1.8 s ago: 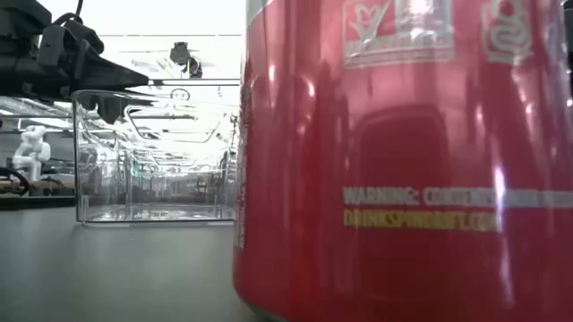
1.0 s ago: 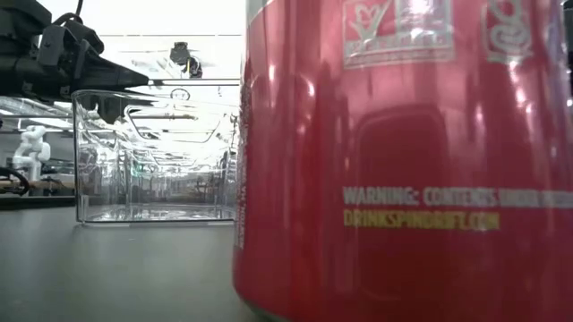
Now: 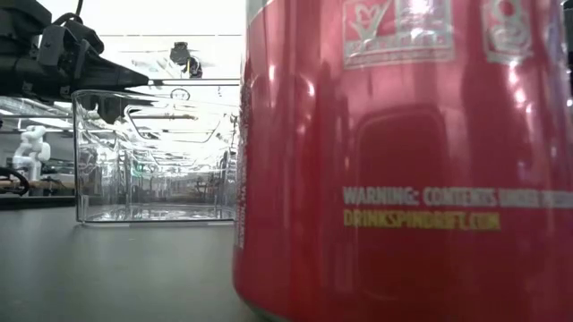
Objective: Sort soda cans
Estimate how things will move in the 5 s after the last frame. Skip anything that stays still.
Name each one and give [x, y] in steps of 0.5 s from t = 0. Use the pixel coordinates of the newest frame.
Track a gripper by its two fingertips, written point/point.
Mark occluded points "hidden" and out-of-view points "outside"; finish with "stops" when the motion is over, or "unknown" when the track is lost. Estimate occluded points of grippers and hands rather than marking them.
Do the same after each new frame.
robot's left gripper: [159, 102]/[147, 83] [159, 101]/[147, 83] [159, 102]/[147, 83] [159, 102]/[147, 83] [159, 101]/[147, 83] [159, 101]/[147, 83] [159, 98]/[147, 78] [160, 77]/[147, 43] [160, 83]/[154, 52] [155, 82]/[152, 58] [136, 84]/[131, 66]

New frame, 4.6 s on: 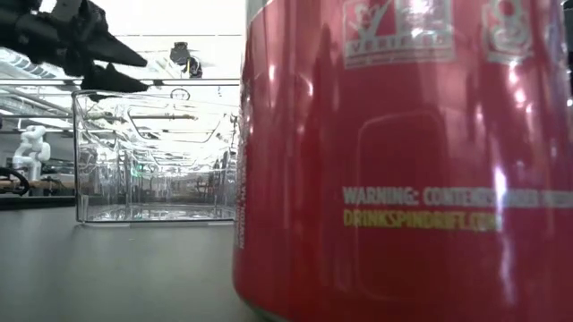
clear plastic bin: [170, 158] [170, 158] [170, 158] [170, 158] [170, 158] [184, 159] [227, 161] [282, 162] [300, 164] stops
robot's left gripper: [150, 86]/[147, 63] [131, 85]/[125, 69] [104, 110]/[91, 97] [94, 126]/[86, 116] [91, 152]/[80, 146] [106, 176]/[106, 176] [164, 171]/[163, 171] [218, 168]/[218, 168] [233, 155]/[233, 155] [203, 120]/[203, 120] [203, 110]/[203, 110]

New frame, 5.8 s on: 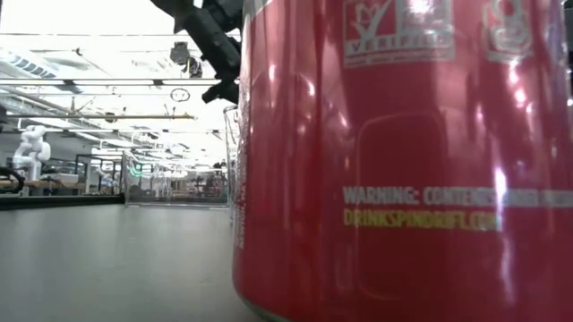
robot's left gripper: [259, 112]/[268, 105] [254, 134]/[264, 132] [249, 148]/[259, 147] [251, 151]/[255, 151] [253, 151]/[253, 151] [241, 153]/[241, 153] [207, 138]/[207, 138] [190, 117]/[190, 117] [197, 117]/[199, 117] [186, 149]/[190, 151] [179, 158]/[179, 158]

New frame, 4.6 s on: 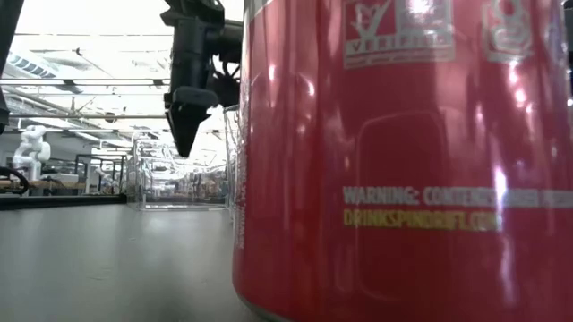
clear plastic bin: [186, 173] [182, 173] [150, 166] [127, 160] [134, 161] [139, 162] stops
robot's left gripper: [183, 154]/[186, 156] [175, 158]/[175, 158] [121, 145]/[120, 145] [95, 136]/[93, 136] [86, 137]/[84, 137] [101, 139]/[91, 137] [119, 92]/[108, 86] outside outside outside [210, 25]/[207, 15]
robot's right gripper: [461, 64]/[441, 92] [461, 64]/[441, 92] [461, 64]/[441, 92] [461, 64]/[441, 92] [461, 64]/[441, 92] [461, 64]/[441, 92] [461, 64]/[441, 92] [461, 64]/[441, 92] [461, 64]/[441, 92] [461, 58]/[441, 88] [469, 5]/[444, 55]

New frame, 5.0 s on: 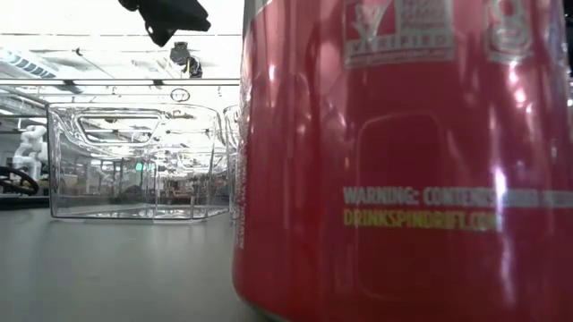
robot's left gripper: [210, 25]/[207, 15] [191, 10]/[187, 0] [181, 36]/[175, 27] [181, 40]/[175, 31] stops
robot's right gripper: [469, 5]/[444, 55] [440, 27]/[434, 69] [417, 72]/[439, 88] [502, 75]/[503, 88] [555, 74]/[542, 91] outside outside [489, 146]/[489, 146] [444, 154]/[444, 154] [429, 154]/[428, 154] [444, 156]/[440, 157]

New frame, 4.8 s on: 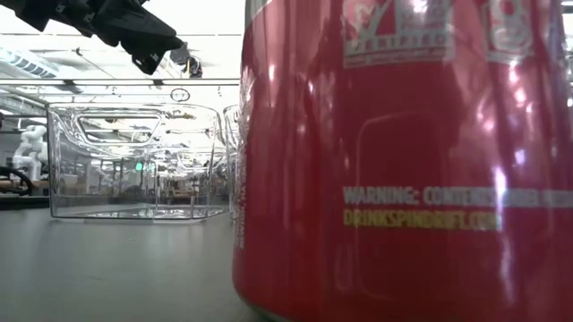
robot's right gripper: [438, 155]/[436, 156] [456, 157]/[452, 158] [442, 140]/[438, 142] [438, 115]/[435, 118] [434, 52]/[434, 57] outside outside outside outside outside outside

